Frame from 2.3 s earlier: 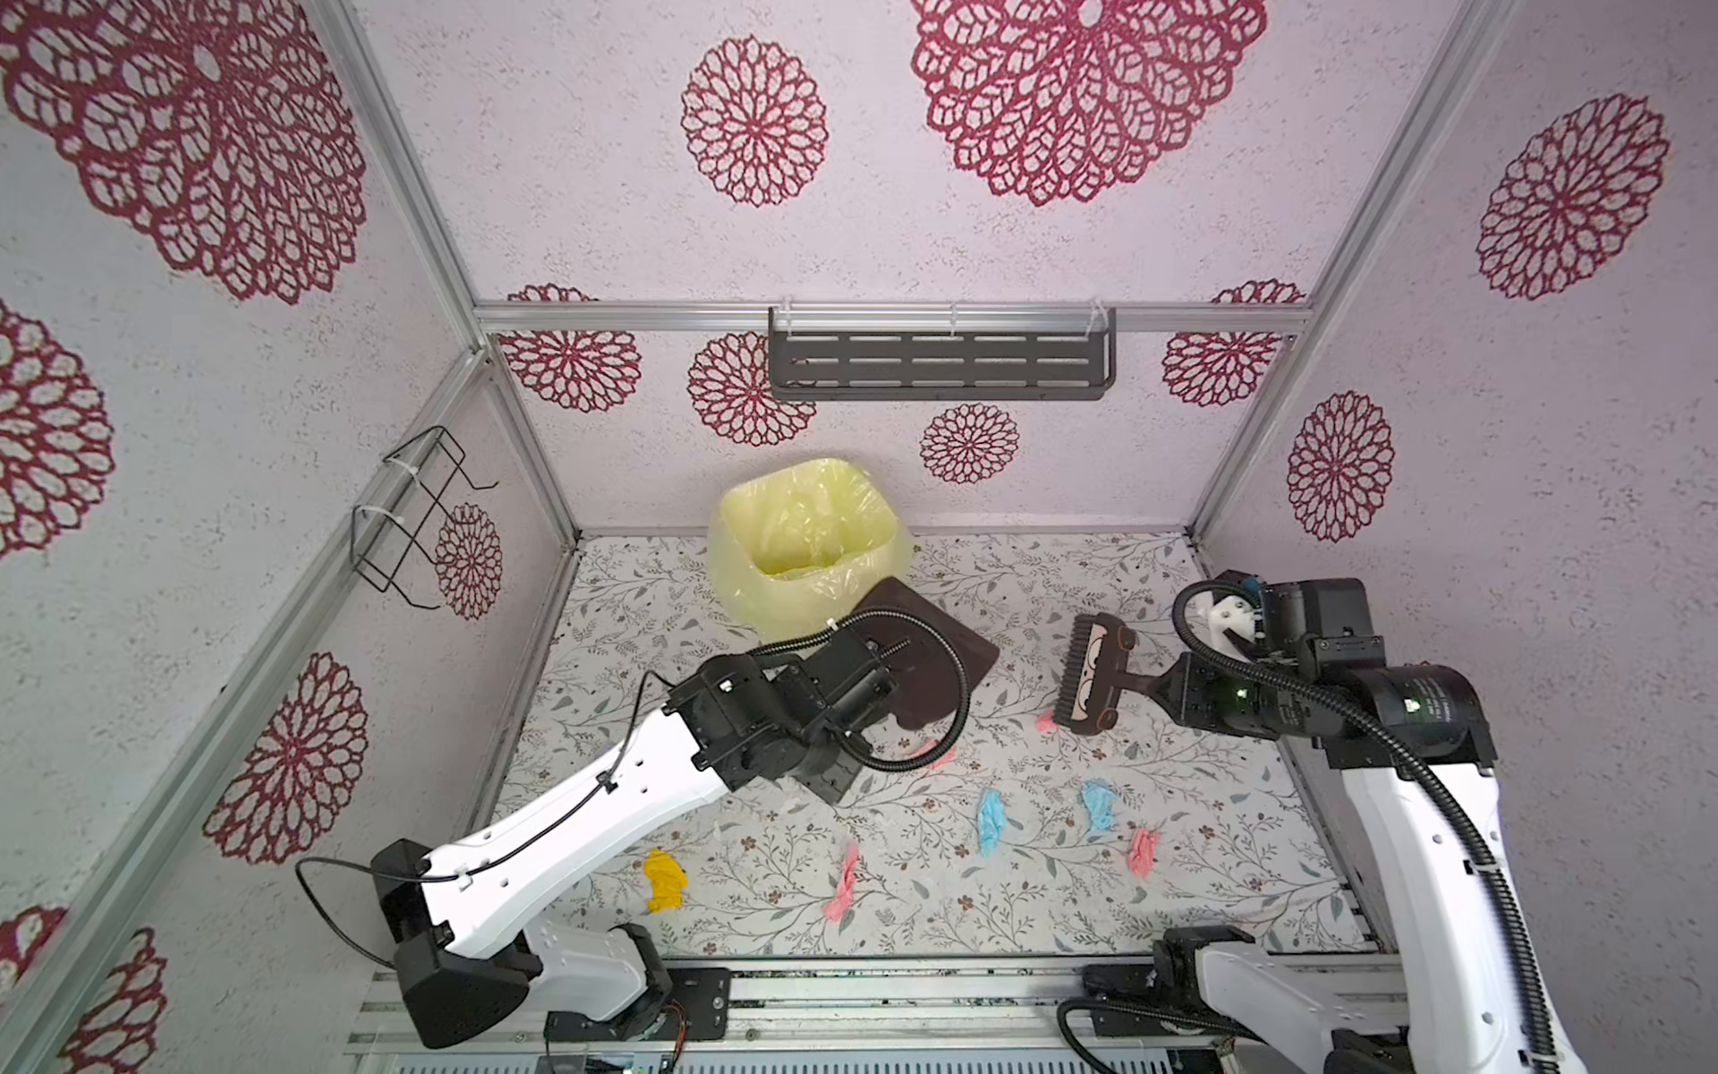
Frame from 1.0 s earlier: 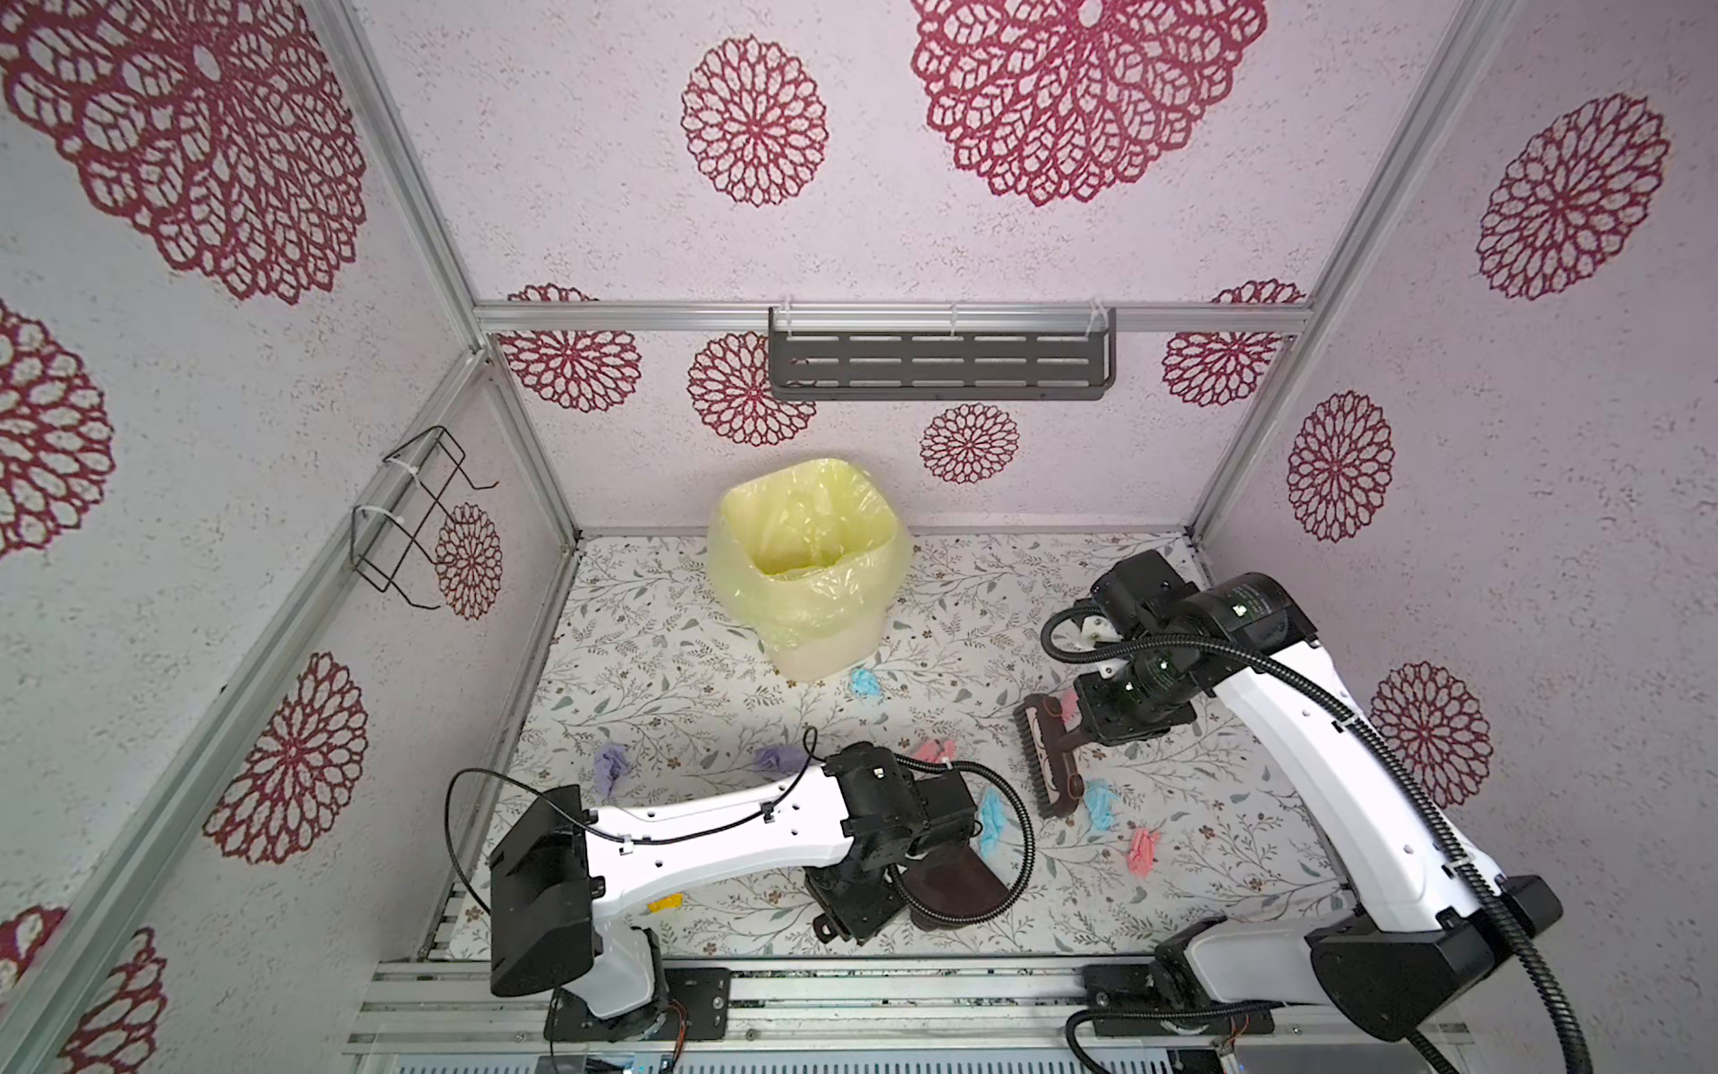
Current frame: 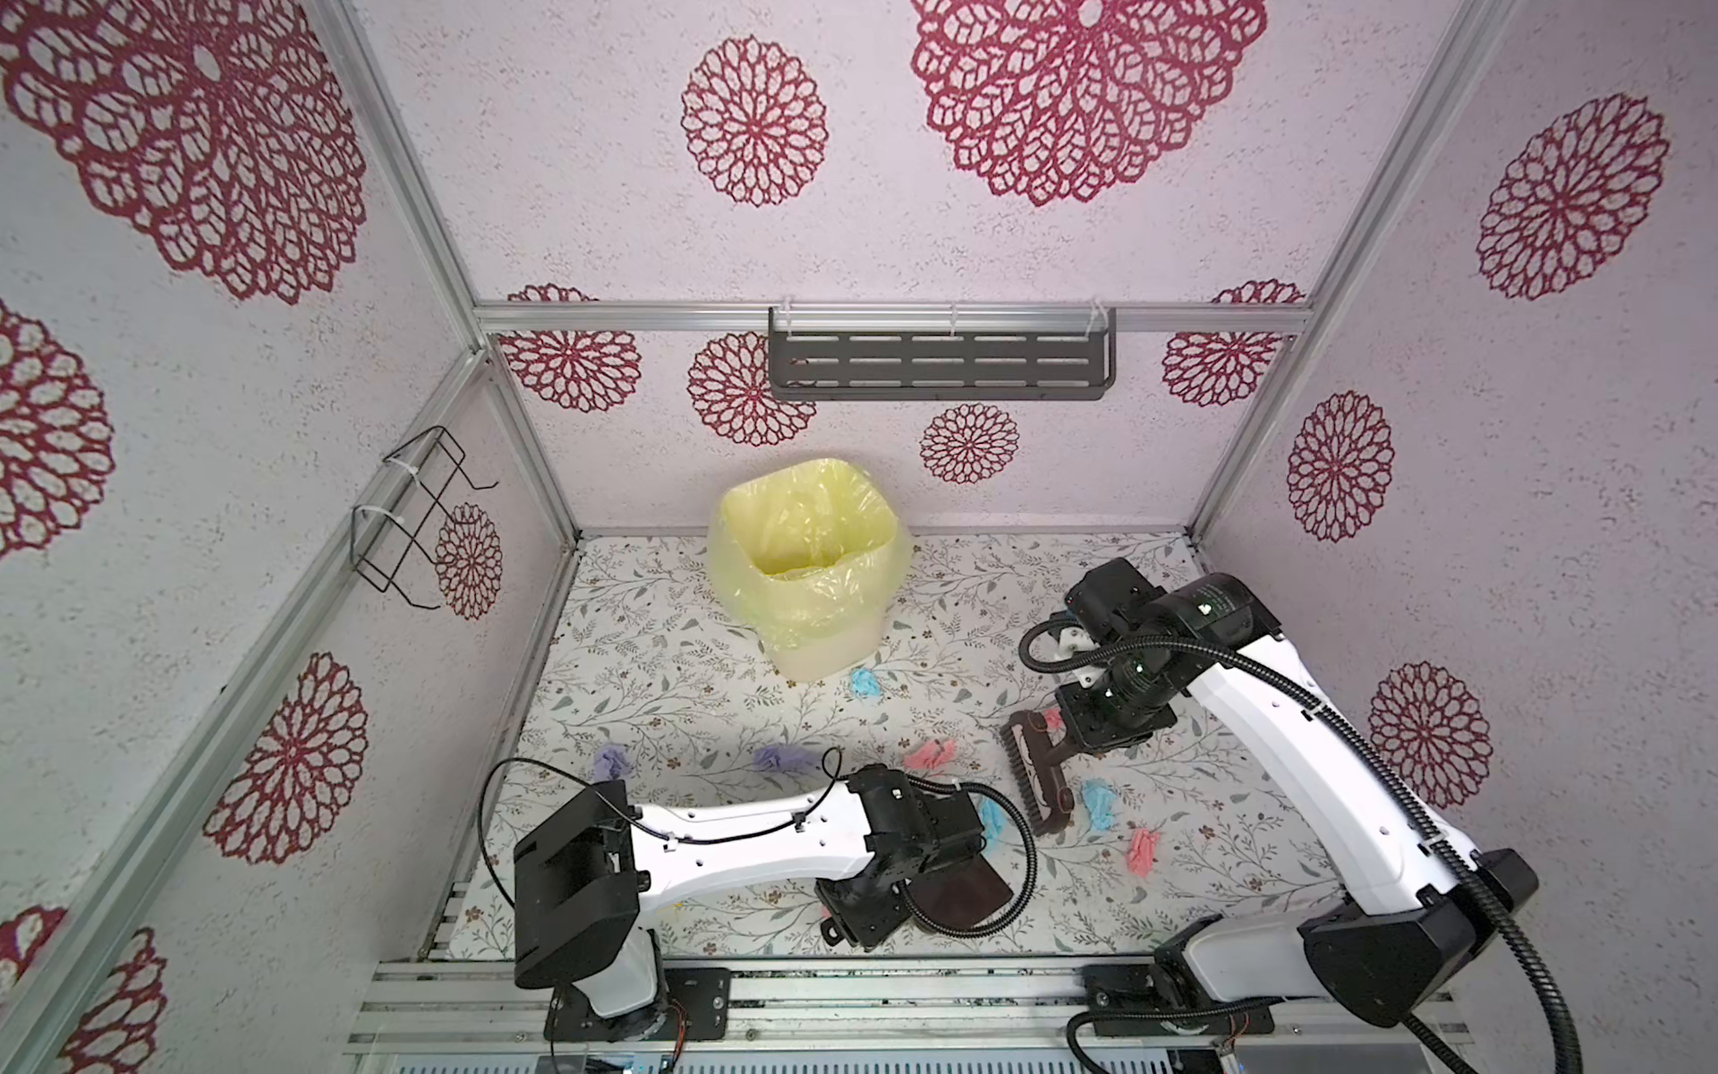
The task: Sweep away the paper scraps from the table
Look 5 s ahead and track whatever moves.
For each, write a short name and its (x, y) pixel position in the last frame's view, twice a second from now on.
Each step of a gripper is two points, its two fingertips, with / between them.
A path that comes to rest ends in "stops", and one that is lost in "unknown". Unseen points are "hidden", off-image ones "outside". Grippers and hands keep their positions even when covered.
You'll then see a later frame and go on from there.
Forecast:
dark brown dustpan: (948, 889) (953, 889) (953, 889) (953, 889) (952, 869) (945, 818) (934, 747) (834, 631) (728, 571) (702, 526) (733, 504)
brown hand brush: (1050, 765) (1045, 778) (1004, 806) (961, 803) (1002, 769) (1061, 719) (1083, 681) (1072, 677) (1059, 688) (1049, 693) (1044, 698)
blue paper scrap: (988, 819) (988, 819) (983, 864) (945, 880) hidden hidden (921, 738) (820, 633) (726, 583) (707, 539) (731, 521)
robot's left gripper: (843, 913)/(858, 934) (848, 914)/(862, 936) (848, 917)/(863, 938) (847, 916)/(862, 937) (852, 902)/(867, 923) (854, 879)/(870, 899) (850, 830)/(869, 848) (768, 736)/(793, 746) (668, 682)/(695, 686) (649, 624)/(675, 629) (663, 583)/(686, 592)
robot's right gripper: (1071, 743)/(1085, 740) (1063, 752)/(1076, 748) (1027, 776)/(1039, 771) (999, 781)/(1011, 777) (1043, 754)/(1055, 752) (1113, 709)/(1126, 711) (1136, 687)/(1149, 690) (1127, 683)/(1138, 687) (1118, 694)/(1129, 698) (1110, 703)/(1120, 708) (1105, 709)/(1115, 714)

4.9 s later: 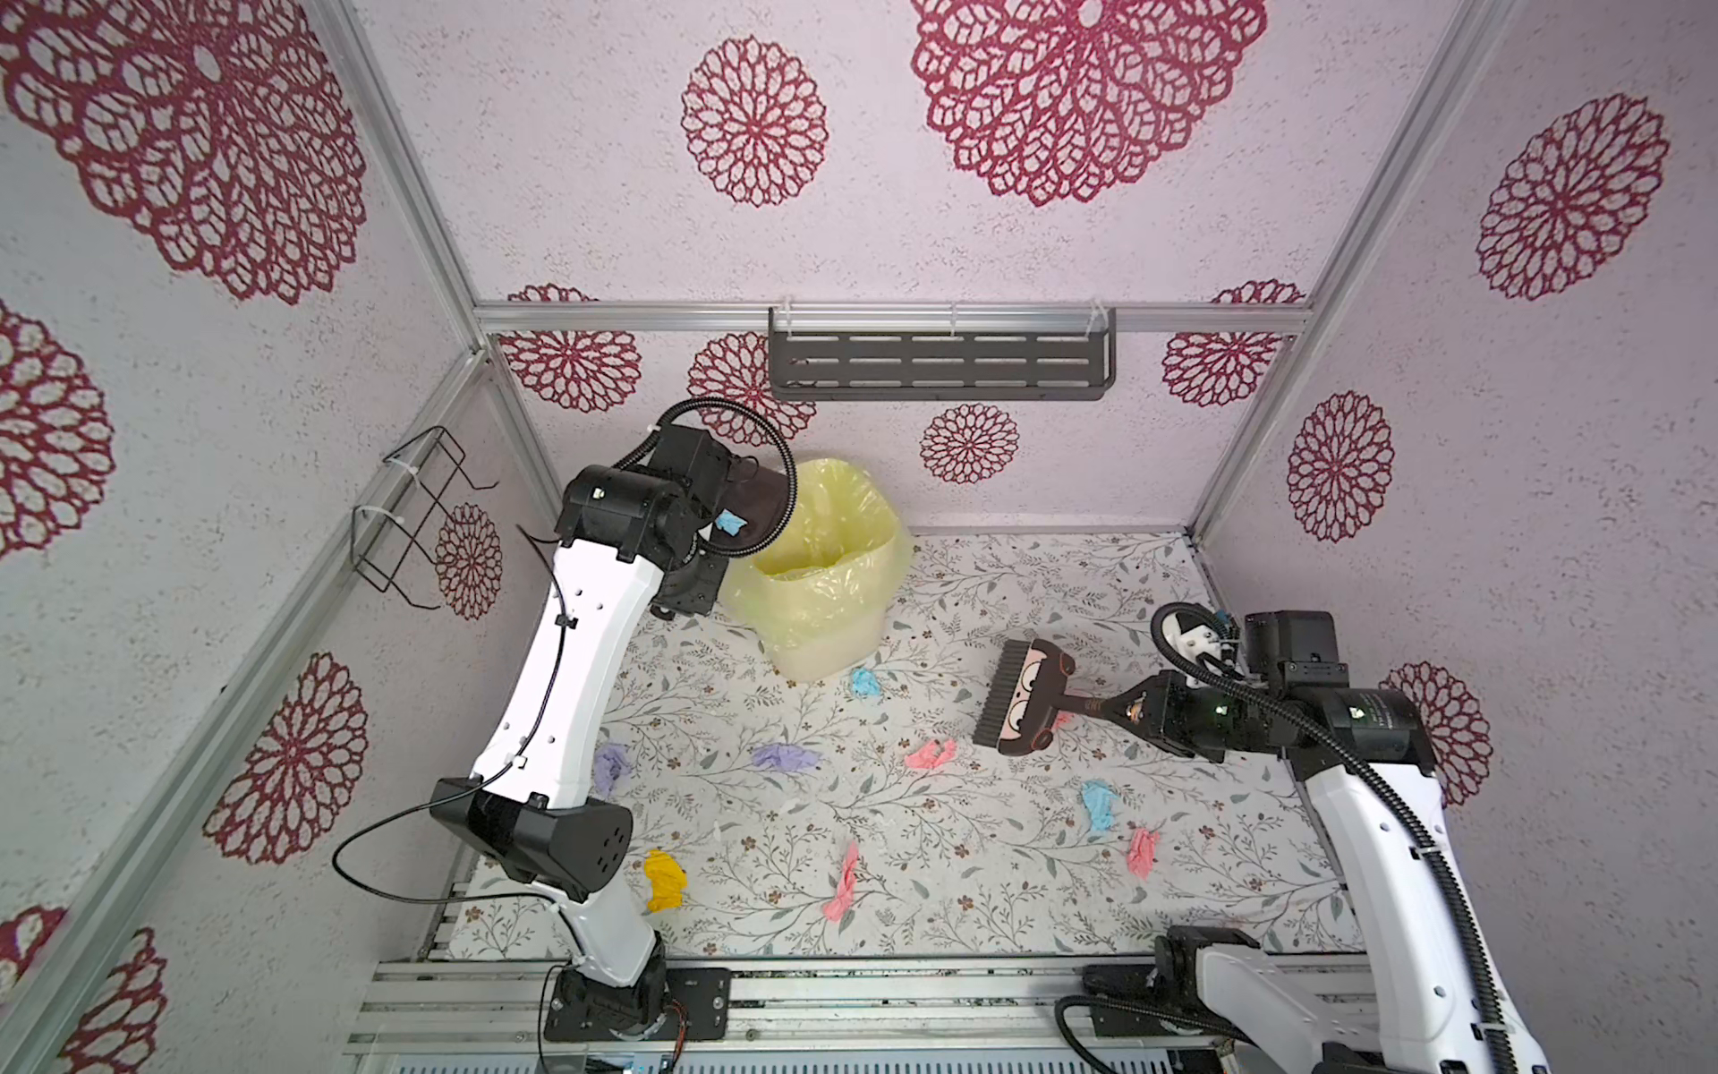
dark brown dustpan: (730, 505) (754, 499) (787, 518) (776, 467) (829, 430) (907, 575) (985, 720) (993, 789) (980, 835) (978, 842) (976, 848)
brown hand brush: (1044, 698) (1041, 701) (1041, 703) (1044, 703) (1090, 695) (1121, 716) (1152, 736) (1141, 760) (1101, 781) (1093, 787) (1085, 793)
blue paper scrap: (1098, 805) (1098, 805) (1098, 805) (1098, 805) (1098, 805) (1098, 805) (1098, 805) (1098, 805) (1052, 819) (1044, 818) (1035, 817)
robot's left gripper: (661, 587)/(685, 595) (664, 558)/(685, 572) (683, 538)/(695, 558) (692, 503)/(697, 525) (731, 489)/(743, 511) (832, 623)/(848, 642) (881, 764)/(894, 783) (888, 826)/(901, 846) (877, 864)/(890, 884) (863, 886)/(876, 906) (870, 877)/(882, 898)
robot's right gripper: (1106, 709)/(1115, 714) (1104, 710)/(1114, 715) (1105, 712)/(1114, 717) (1107, 712)/(1117, 718) (1143, 708)/(1155, 713) (1202, 728)/(1217, 732) (1171, 740)/(1187, 742) (1156, 759)/(1172, 760) (1121, 776)/(1136, 776) (1126, 771)/(1142, 770) (1111, 775)/(1126, 773)

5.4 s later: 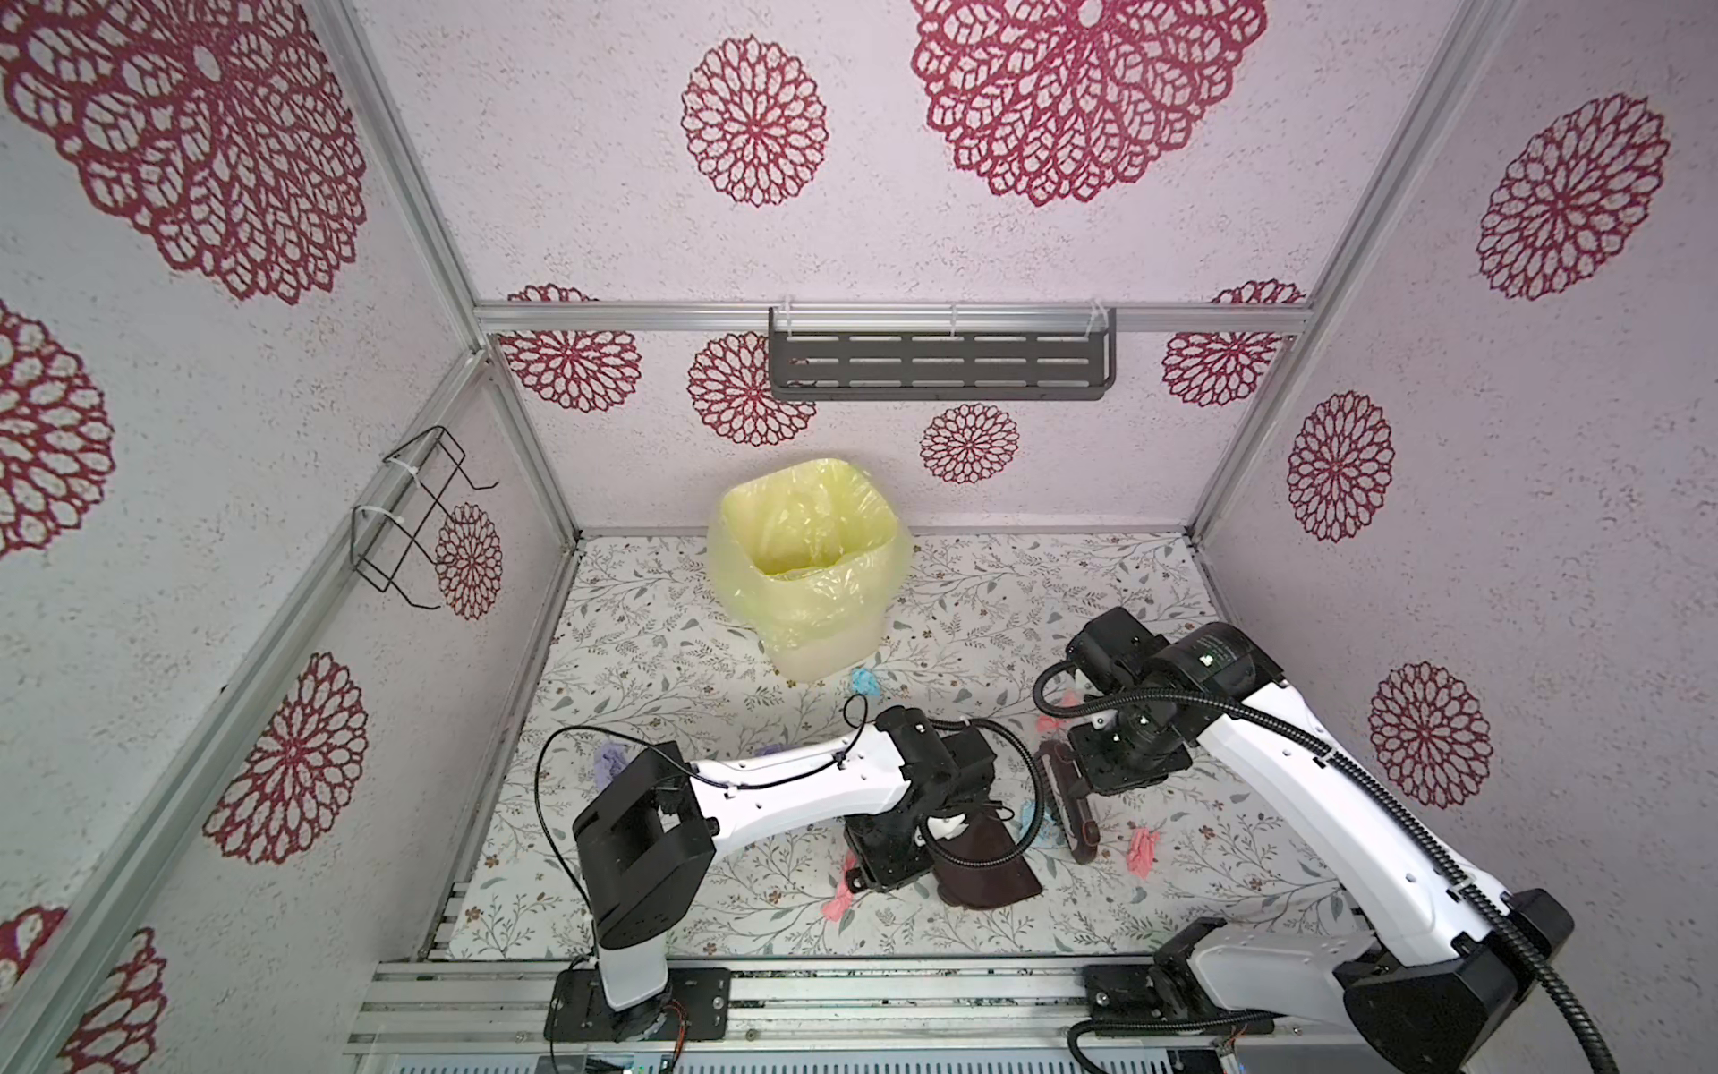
dark brown dustpan: (974, 854) (978, 837) (982, 819) (984, 789) (977, 709) (861, 601) (799, 552) (751, 517) (758, 508) (772, 487) (784, 462)
brown hand brush: (1079, 797) (1090, 770) (1100, 742) (1108, 720) (1106, 720) (1097, 711) (1089, 710) (1081, 711) (1073, 720) stops
blue paper scrap: (1028, 816) (1019, 806) (1011, 795) (1005, 769) (1009, 679) (893, 581) (824, 538) (766, 508) (782, 511) hidden hidden
robot's left gripper: (870, 869)/(880, 890) (868, 863)/(879, 884) (868, 864)/(879, 884) (882, 843)/(895, 863) (872, 778)/(888, 798) (785, 702)/(806, 716) (682, 648)/(707, 654) (671, 599)/(694, 605) (684, 573)/(705, 584) (712, 521)/(721, 541) (716, 498)/(719, 519)
robot's right gripper: (1089, 780)/(1104, 777) (1036, 780)/(1049, 776) (1069, 760)/(1083, 757) (1145, 720)/(1162, 721) (1136, 725)/(1152, 727) (1129, 717)/(1143, 719) (1129, 717)/(1143, 719) (1121, 716)/(1135, 718) (1116, 727)/(1129, 729) stops

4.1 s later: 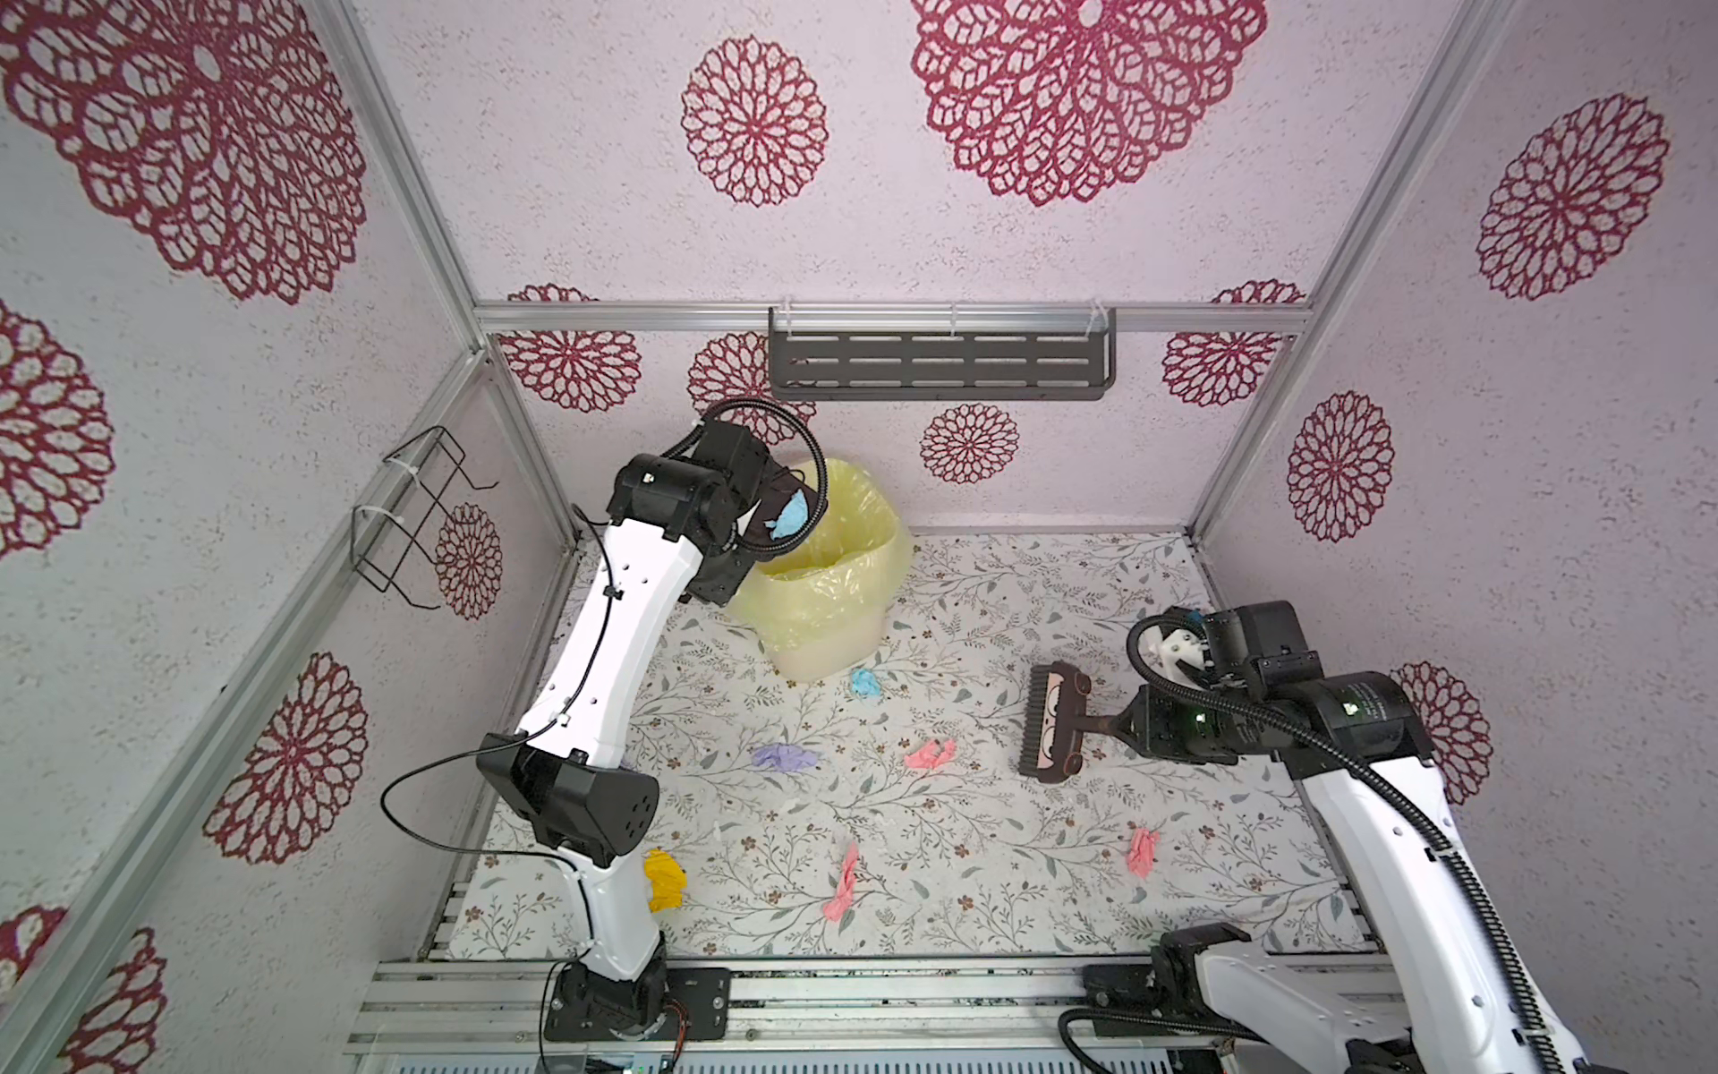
dark brown dustpan: (762, 507) (774, 482) (787, 456) (872, 514) (954, 600) (995, 697) (993, 762) (981, 801) (982, 826) (987, 846) (991, 862)
brown hand brush: (1071, 722) (1068, 724) (1066, 725) (1141, 735) (1225, 757) (1236, 810) (1220, 839) (1185, 835) (1160, 823) (1148, 812) (1142, 792)
pink paper scrap: (1141, 848) (1141, 848) (1141, 848) (1141, 848) (1141, 848) (1141, 848) (1141, 848) (1134, 850) (1115, 847) (1091, 840) (1071, 835)
robot's left gripper: (685, 571)/(705, 583) (727, 516)/(733, 537) (710, 491)/(714, 513) (768, 511)/(781, 531) (860, 655)/(874, 673) (912, 732)/(925, 751) (890, 801)/(902, 820) (882, 832)/(894, 851) (882, 850)/(894, 869) (878, 874)/(889, 895) (885, 875)/(894, 896)
robot's right gripper: (1115, 727)/(1128, 729) (1112, 727)/(1125, 729) (1111, 727)/(1124, 729) (1151, 727)/(1166, 729) (1227, 749)/(1245, 753) (1237, 802)/(1255, 807) (1218, 821)/(1235, 827) (1194, 821)/(1211, 826) (1155, 812)/(1170, 818) (1161, 809)/(1177, 813) (1162, 776)/(1179, 779)

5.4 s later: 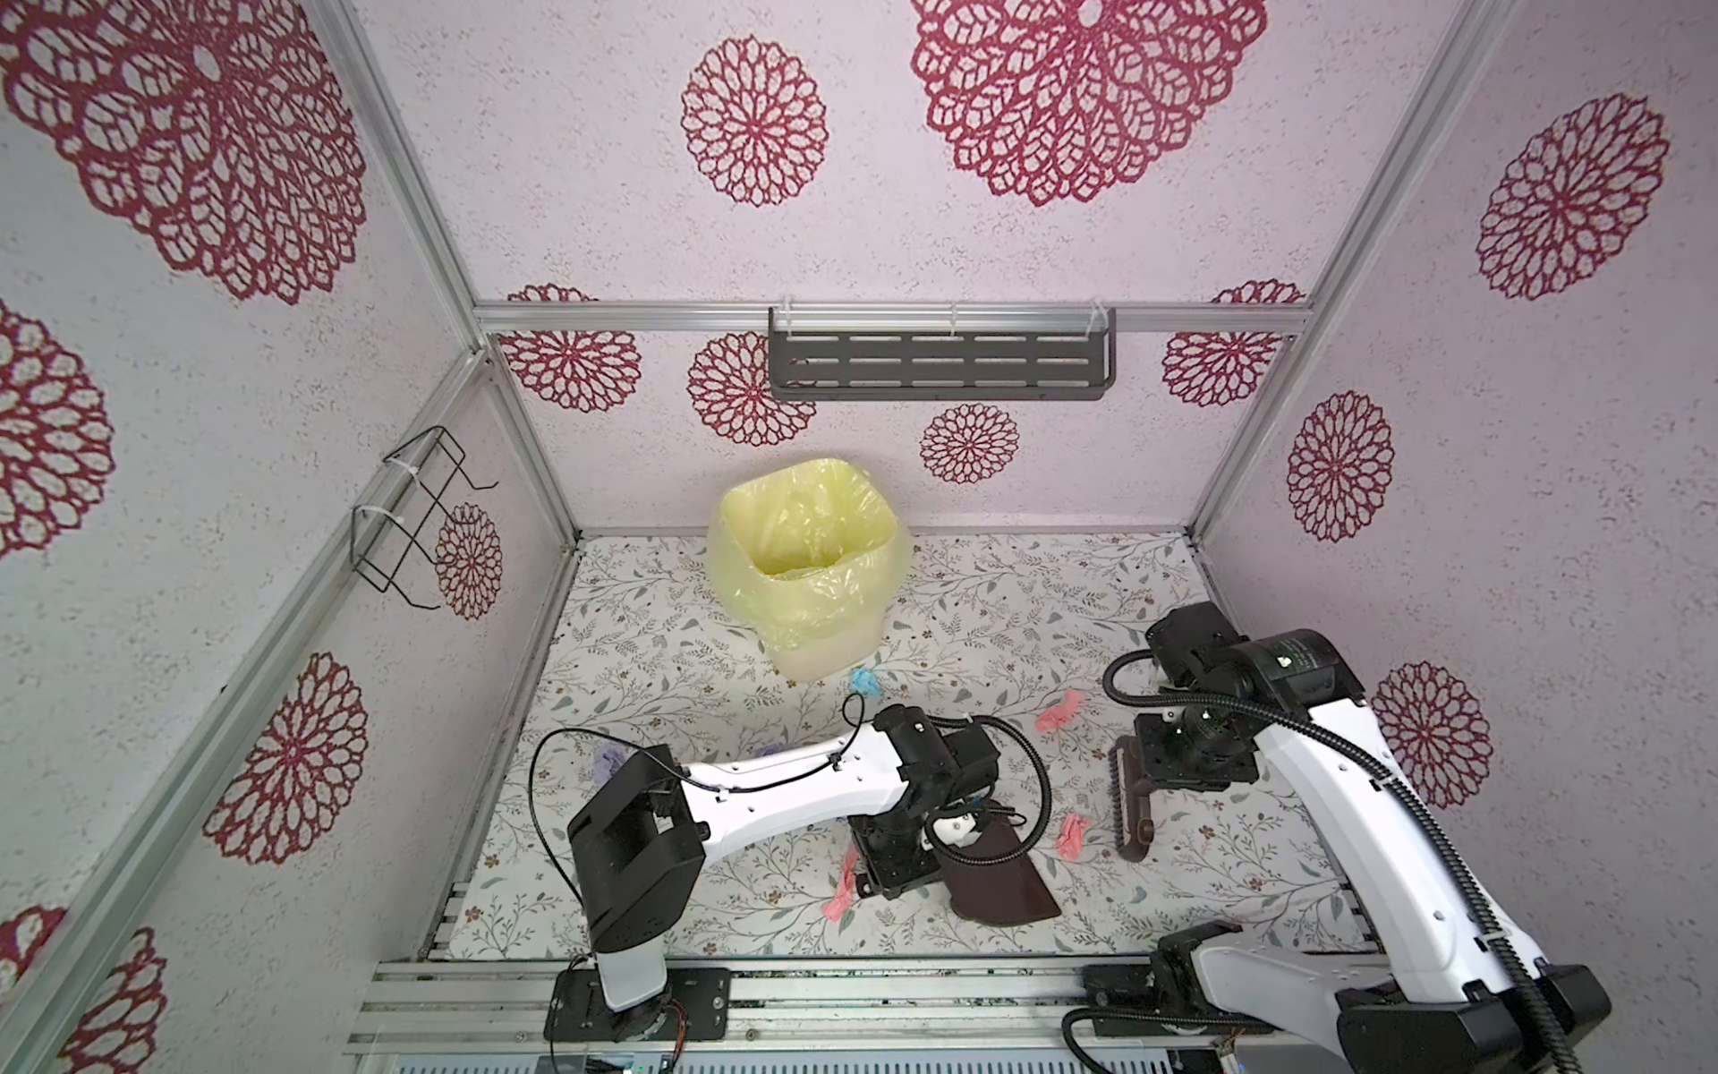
dark brown dustpan: (985, 862) (981, 842) (980, 836) (982, 837) (979, 838) (961, 810) (921, 740) (880, 670) (820, 602) (730, 537) (749, 510)
brown hand brush: (1141, 795) (1116, 804) (1105, 805) (1056, 795) (1047, 789) (1057, 781) (1075, 765) (1093, 750) (1100, 741) (1092, 741) (1076, 757)
pink paper scrap: (1071, 835) (1071, 835) (1067, 835) (1018, 826) (985, 827) (953, 803) (914, 736) (875, 669) (815, 606) (725, 550) (743, 525)
robot's left gripper: (883, 875)/(892, 896) (881, 857)/(891, 877) (881, 849)/(889, 869) (883, 853)/(891, 874) (878, 859)/(886, 879) (876, 852)/(885, 872) (859, 824)/(870, 844) (821, 753)/(838, 771) (732, 696)/(753, 708) (665, 638)/(689, 645) (675, 583)/(697, 592)
robot's right gripper: (1153, 777)/(1169, 778) (1124, 785)/(1139, 784) (1116, 788)/(1131, 788) (1080, 783)/(1094, 783) (1040, 775)/(1053, 775) (1094, 757)/(1109, 758) (1145, 728)/(1160, 731) (1141, 739)/(1155, 741) (1141, 740)/(1156, 743) (1136, 741)/(1150, 744) (1121, 754)/(1134, 757)

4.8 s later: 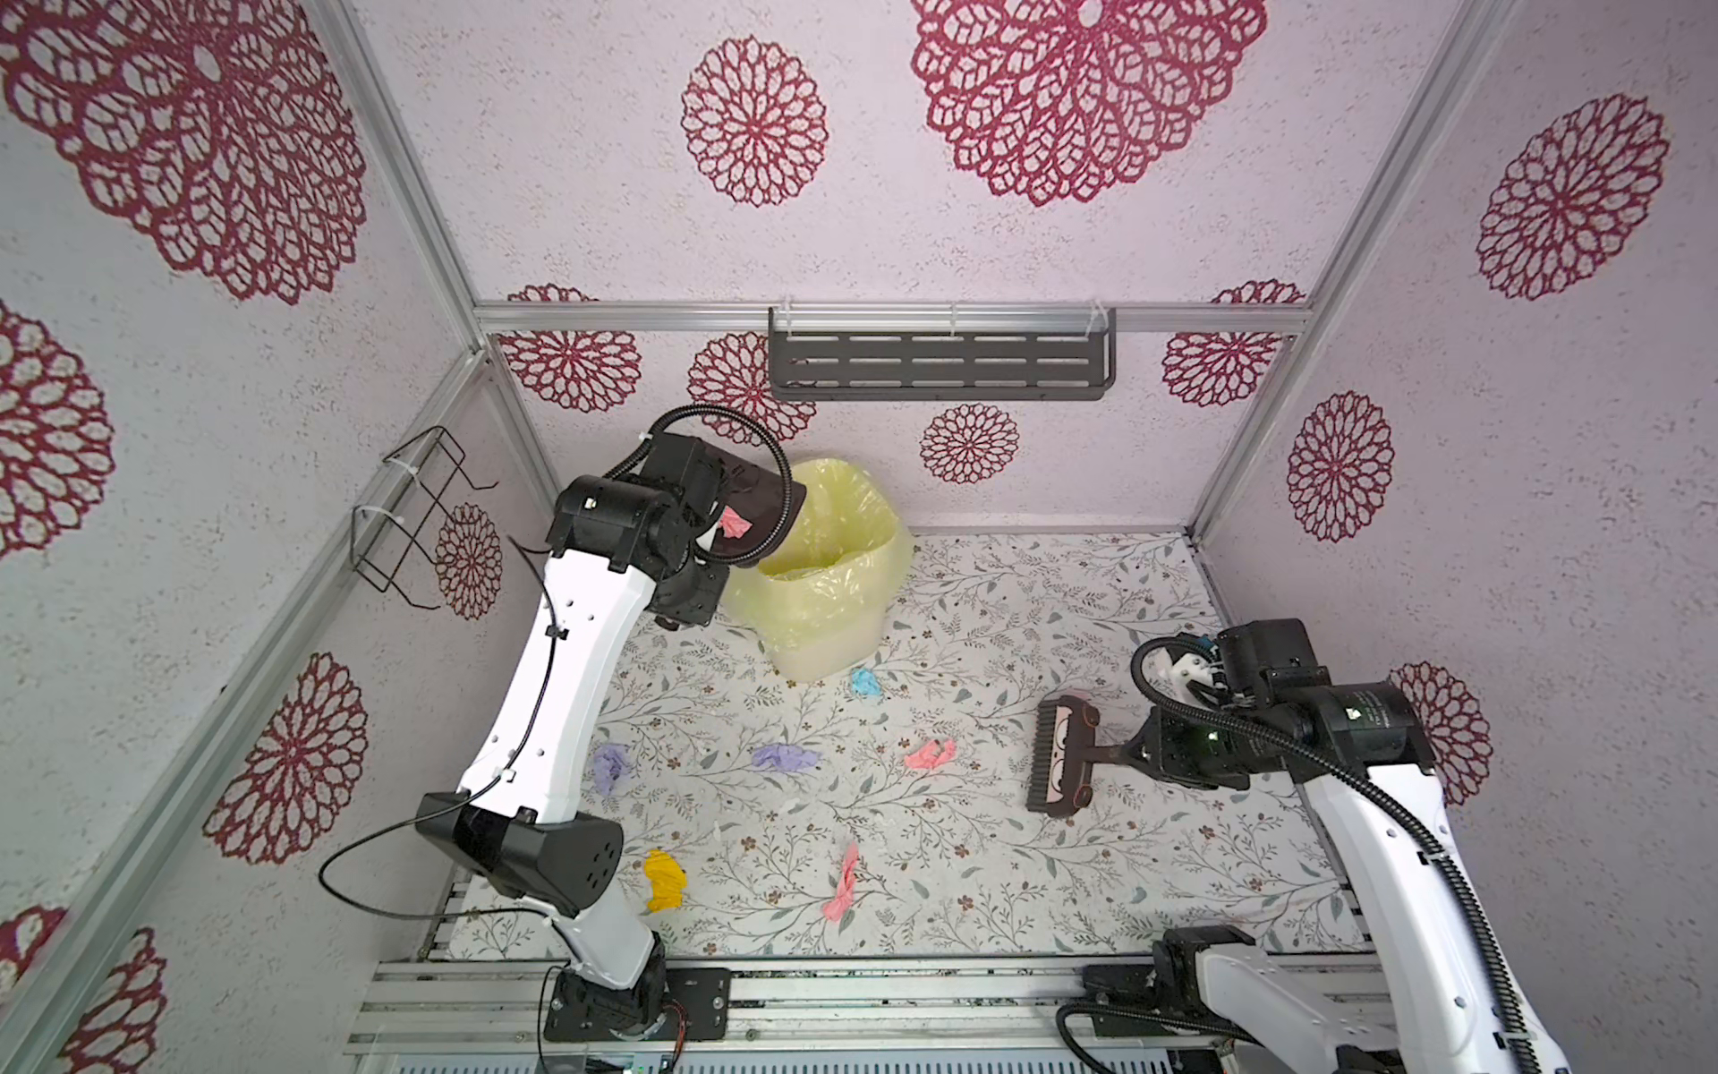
dark brown dustpan: (738, 510) (765, 510) (786, 509) (784, 478) (803, 435) (884, 485) (917, 586) (911, 677) (904, 704) (895, 720) (892, 753)
brown hand brush: (1079, 754) (1071, 760) (1069, 760) (1065, 760) (1082, 746) (1144, 706) (1145, 681) (1099, 671) (1071, 686) (1050, 732) (1043, 771)
pink paper scrap: (730, 521) (762, 532) (776, 537) hidden hidden hidden hidden hidden hidden hidden hidden
pink paper scrap: (1060, 712) (1060, 712) (1060, 712) (1060, 712) (1060, 712) (1060, 712) (1060, 712) (1060, 712) (1054, 716) (1017, 758) (998, 787)
robot's left gripper: (668, 597)/(691, 605) (676, 574)/(696, 588) (674, 537)/(686, 556) (707, 501)/(708, 522) (693, 473)/(699, 494) (793, 513)/(808, 533) (833, 693)/(848, 710) (828, 765)/(845, 780) (826, 781)/(844, 795) (819, 789)/(838, 803) (814, 820)/(832, 833)
robot's right gripper: (1125, 754)/(1138, 757) (1118, 758)/(1131, 761) (1117, 758)/(1129, 761) (1113, 758)/(1126, 761) (1121, 756)/(1133, 759) (1178, 702)/(1194, 704) (1157, 682)/(1172, 678) (1108, 663)/(1119, 653) (1079, 679)/(1086, 667) (1052, 735)/(1056, 722) (1049, 783)/(1053, 769)

